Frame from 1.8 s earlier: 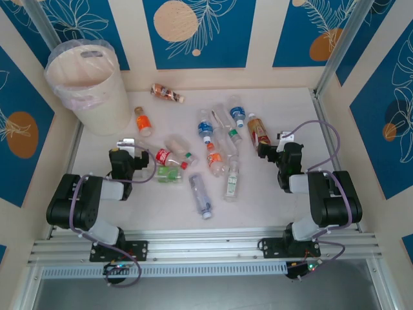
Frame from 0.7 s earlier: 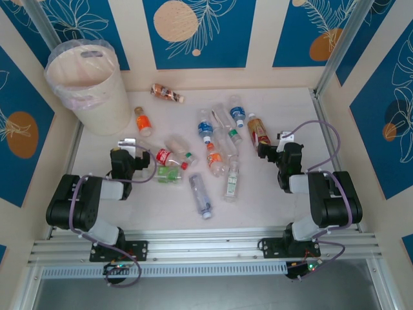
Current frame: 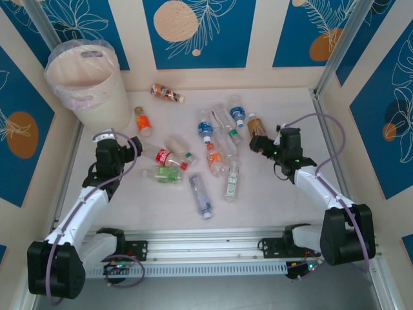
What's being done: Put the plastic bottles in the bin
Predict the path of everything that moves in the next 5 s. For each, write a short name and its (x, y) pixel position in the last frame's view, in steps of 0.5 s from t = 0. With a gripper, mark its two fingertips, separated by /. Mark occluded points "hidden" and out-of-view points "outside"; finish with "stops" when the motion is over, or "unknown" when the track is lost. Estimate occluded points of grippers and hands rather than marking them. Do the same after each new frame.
clear bottle with white and green label: (232, 180) (232, 180) (232, 180) (233, 179) (230, 171) (218, 161) (212, 162) (201, 154) hidden hidden hidden
robot's left gripper: (112, 149)/(134, 140) (127, 162)/(145, 150) (141, 161)/(157, 150) (163, 155)/(180, 146) (184, 147)/(200, 142) (205, 143)/(218, 142) (206, 144)/(212, 143) (200, 142)/(207, 142) (151, 103)/(159, 101) (84, 49)/(95, 44) (59, 37)/(69, 30)
robot's right gripper: (254, 141)/(274, 148) (229, 185)/(251, 188) (221, 193)/(243, 194) (233, 195)/(247, 196) (228, 183)/(241, 183) (209, 177)/(220, 173) (206, 178)/(217, 174) (204, 174)/(222, 162) (236, 149)/(257, 153) (243, 140)/(263, 146) (243, 140)/(263, 146)

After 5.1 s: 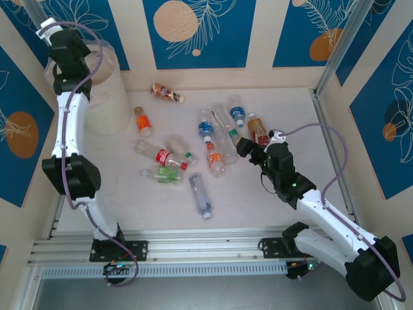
bottle with gold and red label: (258, 133) (258, 133) (258, 133) (258, 133) (258, 133) (258, 133) (259, 132) (260, 120) (243, 129) (225, 138) (213, 143)
robot's left gripper: (59, 41)/(68, 35) (78, 60)/(86, 55) (95, 68)/(103, 62) (93, 73)/(111, 61) (103, 57)/(125, 50) (149, 81)/(168, 80) (157, 110)/(174, 107) (179, 113)/(193, 112) (204, 122)/(215, 121) (209, 122)/(222, 121) (209, 125)/(216, 124)
robot's right gripper: (243, 139)/(263, 146) (240, 141)/(260, 148) (237, 141)/(257, 148) (243, 137)/(264, 144) (256, 145)/(278, 148) (254, 140)/(274, 140) (256, 141)/(268, 140) (256, 134)/(271, 133) (241, 147)/(254, 147) (220, 161)/(230, 159) (212, 160)/(222, 157)

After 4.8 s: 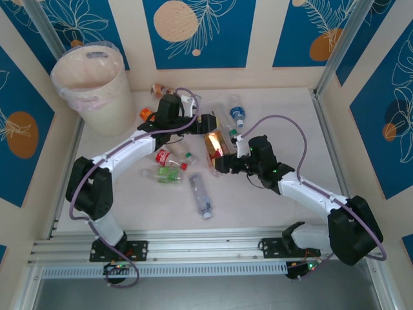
bottle with gold and red label: (215, 143) (210, 143) (206, 142) (189, 127) (164, 103) (128, 73) (87, 59) (81, 68) hidden hidden hidden
robot's left gripper: (208, 124)/(219, 123) (210, 123)/(214, 122) (207, 122)/(212, 122) (196, 117)/(202, 117) (161, 95)/(167, 94) (109, 52)/(117, 50) (55, 44)/(63, 39) (57, 47)/(64, 43) (84, 66)/(91, 64) (88, 73)/(105, 65) (80, 66)/(102, 57)
robot's right gripper: (214, 161)/(224, 157) (210, 159)/(220, 156) (207, 156)/(222, 150) (219, 150)/(237, 144) (229, 146)/(248, 144) (227, 143)/(246, 141) (225, 143)/(244, 140) (224, 142)/(244, 141) (222, 143)/(241, 141) (221, 143)/(241, 141) (229, 140)/(250, 140)

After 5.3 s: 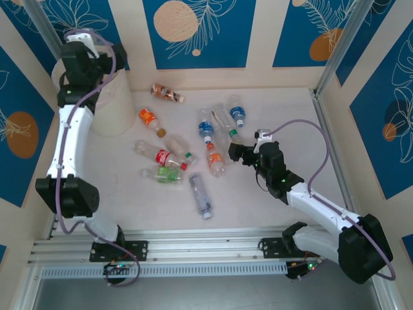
bottle with lime green label: (163, 174) (163, 174) (163, 174) (163, 174) (163, 174) (163, 174) (163, 178) (162, 183) (154, 167) (151, 148) (166, 111)
robot's left gripper: (94, 56)/(119, 48) (138, 99)/(160, 92) (147, 134)/(171, 128) (143, 155)/(167, 152) (142, 164)/(165, 160) (149, 181)/(166, 165) (158, 189)/(170, 172) (158, 187)/(165, 177) (149, 174)/(158, 167) (149, 143)/(160, 140) (171, 110)/(181, 109)
robot's right gripper: (234, 143)/(255, 144) (242, 146)/(263, 147) (240, 147)/(261, 147) (234, 146)/(254, 145) (232, 145)/(252, 144) (232, 146)/(252, 145) (234, 146)/(255, 145) (234, 147)/(255, 147) (235, 145)/(256, 145) (248, 139)/(267, 146) (238, 137)/(255, 141)

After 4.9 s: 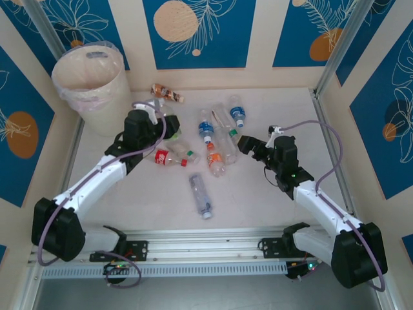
bottle with lime green label: (167, 120) (162, 76) (116, 41) (85, 50) hidden hidden hidden hidden hidden hidden hidden
large clear bottle with white label: (226, 145) (226, 145) (226, 145) (226, 145) (226, 145) (226, 145) (226, 145) (226, 145) (226, 145) (225, 130) (208, 125)
robot's left gripper: (167, 120)/(176, 118) (161, 74)/(172, 75) (107, 32)/(122, 33) (72, 55)/(86, 53) (60, 63)/(79, 62) (51, 61)/(79, 58) (81, 58)/(109, 50) (151, 110)/(170, 104) (155, 124)/(174, 118) (165, 123)/(182, 119) (184, 117)/(192, 121)
robot's right gripper: (241, 138)/(259, 143) (227, 136)/(244, 135) (227, 137)/(244, 137) (224, 133)/(242, 134) (221, 131)/(240, 132) (218, 133)/(238, 133) (223, 133)/(244, 131) (223, 137)/(242, 133) (222, 150)/(235, 148) (225, 141)/(236, 138) (211, 137)/(216, 131)

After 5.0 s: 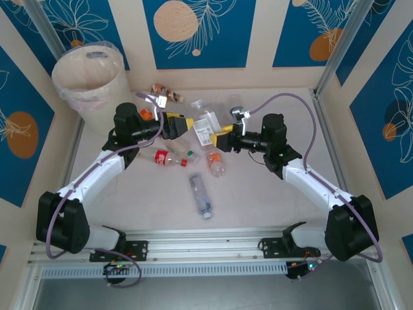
large clear bottle with white label: (208, 125) (196, 132) (190, 121) (132, 83) (86, 54) (101, 65) hidden hidden hidden hidden hidden
robot's left gripper: (184, 117)/(192, 121) (192, 121)/(193, 128) (183, 113)/(188, 118) (87, 59)/(101, 55) (71, 51)/(84, 46) (93, 64)/(103, 60) (92, 67)/(109, 55) (115, 71)/(135, 60) (146, 114)/(166, 103) (138, 149)/(158, 138) (139, 158)/(158, 147)
robot's right gripper: (211, 137)/(216, 131) (204, 143)/(205, 137) (206, 132)/(217, 122) (229, 125)/(247, 125) (232, 125)/(251, 126) (232, 126)/(251, 127) (231, 128)/(251, 129) (228, 139)/(248, 140) (207, 183)/(226, 178) (196, 203)/(217, 194) (197, 203)/(209, 197)

